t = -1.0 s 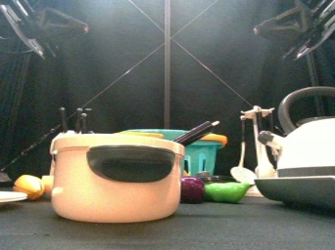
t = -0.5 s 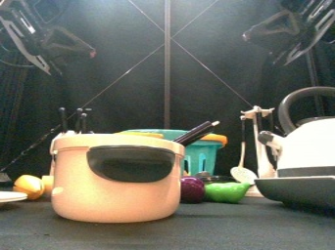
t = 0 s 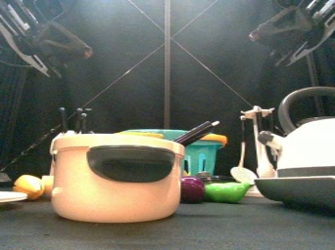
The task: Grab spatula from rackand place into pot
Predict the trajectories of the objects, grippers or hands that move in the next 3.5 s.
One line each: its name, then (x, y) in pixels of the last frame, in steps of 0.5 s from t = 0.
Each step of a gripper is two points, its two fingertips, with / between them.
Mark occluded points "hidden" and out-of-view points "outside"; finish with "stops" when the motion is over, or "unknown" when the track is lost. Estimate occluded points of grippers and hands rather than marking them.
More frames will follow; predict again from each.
left gripper: (90, 53)/(88, 53) (89, 55)/(87, 55) (88, 57)/(86, 57) (86, 60)/(84, 60) (85, 61)/(83, 61) (85, 62)/(82, 62) (83, 61)/(81, 61) (81, 61)/(79, 61)
right gripper: (251, 37)/(253, 38) (232, 45)/(234, 46) (210, 91)/(207, 88) (194, 122)/(187, 120) (200, 135)/(183, 136) (192, 145)/(185, 139) (193, 145)/(186, 139) (197, 143)/(188, 139)

